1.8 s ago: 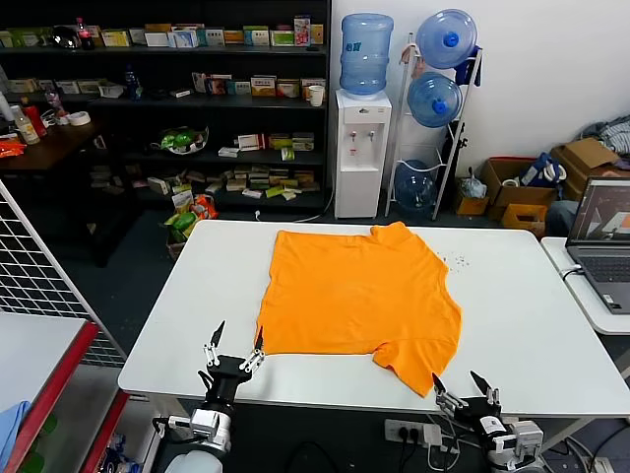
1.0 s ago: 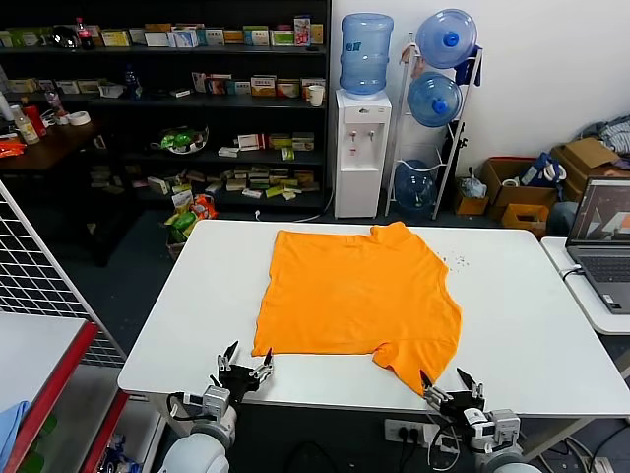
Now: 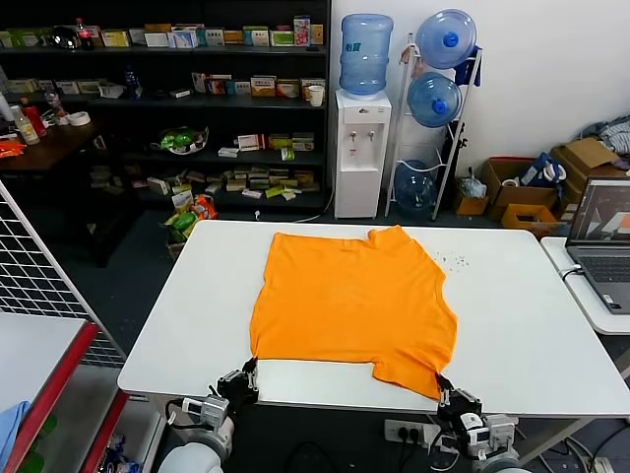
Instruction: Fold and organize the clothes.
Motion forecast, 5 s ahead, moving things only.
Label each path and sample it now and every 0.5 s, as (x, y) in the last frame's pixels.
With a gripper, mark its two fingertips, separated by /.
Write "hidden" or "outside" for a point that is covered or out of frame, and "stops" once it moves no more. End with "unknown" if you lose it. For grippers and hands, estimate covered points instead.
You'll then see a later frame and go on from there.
orange T-shirt: (357, 305) (358, 307) (357, 298) (357, 292) (356, 288) (356, 288) (357, 293) (356, 310) (357, 327) (357, 332) (357, 332)
robot's left gripper: (254, 359)/(256, 359) (253, 352)/(255, 353) (261, 326)/(263, 327) (267, 304)/(269, 305) (253, 305)/(270, 311) (245, 316)/(271, 324) (255, 325)/(261, 327) (248, 339)/(250, 340) (240, 370)/(248, 373) (231, 335)/(260, 348) (236, 272)/(268, 281)
robot's right gripper: (443, 376)/(440, 376) (448, 369)/(445, 369) (448, 325)/(445, 326) (437, 298)/(433, 298) (453, 306)/(430, 310) (461, 334)/(436, 338) (458, 345)/(453, 346) (466, 362)/(463, 362) (473, 375)/(462, 377) (477, 323)/(444, 328) (456, 274)/(424, 275)

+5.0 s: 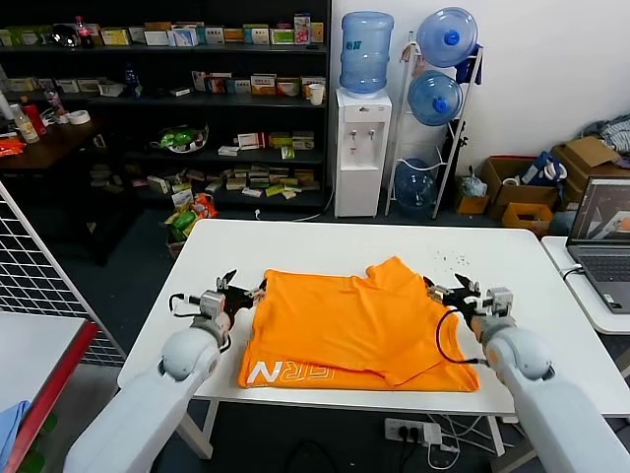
orange T-shirt: (357, 332) (357, 332) (356, 332) (351, 332) (343, 336) (346, 356) (346, 356) (343, 355) (330, 352) (277, 344) (263, 341)
robot's left gripper: (236, 272)/(268, 281) (246, 268)/(275, 274) (258, 278)/(275, 282) (261, 281)/(263, 281) (246, 282)/(248, 282) (247, 337)/(249, 338) (243, 348)/(262, 353) (247, 355)/(258, 357) (240, 352)/(242, 352) (182, 325)/(184, 326) (191, 311)/(194, 311)
robot's right gripper: (456, 274)/(424, 275) (427, 275)/(402, 276) (411, 280)/(403, 280) (409, 273)/(407, 273) (429, 291)/(427, 291) (443, 338)/(439, 339) (452, 346)/(429, 350) (459, 351)/(421, 357) (455, 353)/(417, 358) (453, 352)/(415, 357) (467, 346)/(428, 350)

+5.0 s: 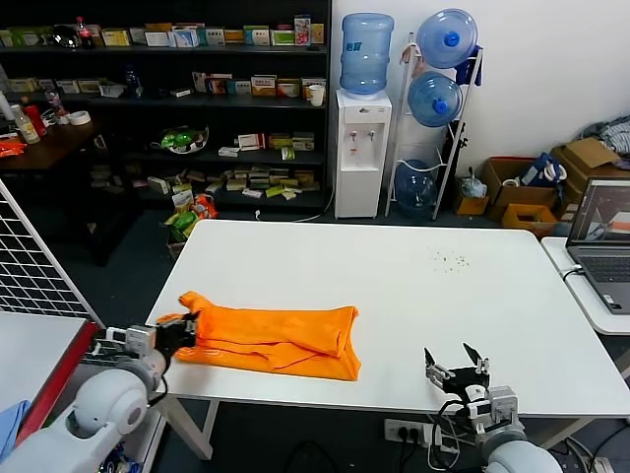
orange T-shirt: (263, 341) (296, 340) (306, 343) (309, 345) (309, 345) (309, 345) (309, 345) (309, 345) (273, 342) (198, 332) (124, 309)
robot's left gripper: (191, 311)/(194, 311) (281, 315)/(283, 316) (337, 329)/(339, 329) (332, 309)/(354, 311) (267, 322)/(300, 327) (240, 331)/(271, 335) (250, 333)/(278, 336) (263, 333)/(275, 334) (247, 327)/(249, 327) (162, 318)/(165, 318) (84, 281)/(87, 281)
robot's right gripper: (467, 346)/(428, 350) (480, 347)/(440, 350) (480, 347)/(440, 350) (472, 350)/(432, 353) (463, 349)/(424, 354) (464, 352)/(425, 357) (467, 351)/(427, 357) (467, 348)/(427, 354) (458, 344)/(420, 350) (439, 334)/(402, 341) (433, 331)/(397, 338)

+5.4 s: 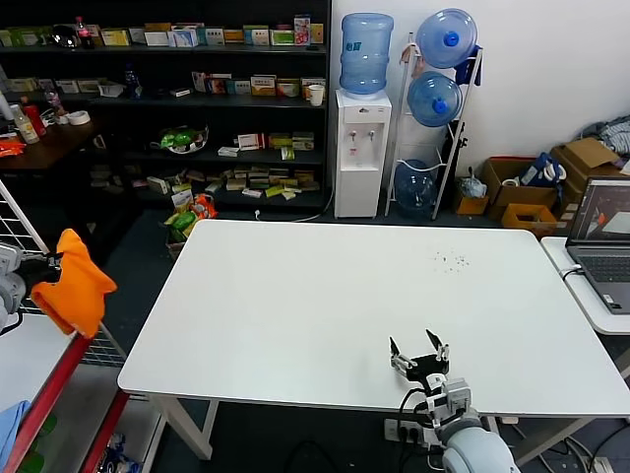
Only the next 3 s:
orange T-shirt: (74, 286) (126, 312) (167, 312) (241, 312) (286, 312) (296, 312) (296, 312)
robot's left gripper: (58, 253)/(60, 253) (115, 283)/(117, 284) (194, 302)/(196, 303) (274, 303)/(276, 303) (332, 302)/(336, 302) (334, 286)/(358, 282) (252, 294)/(289, 300)
robot's right gripper: (430, 332)/(393, 339) (433, 340)/(396, 347) (442, 346)/(405, 354) (462, 348)/(424, 356) (477, 351)/(438, 356) (475, 344)/(436, 348) (474, 328)/(436, 333)

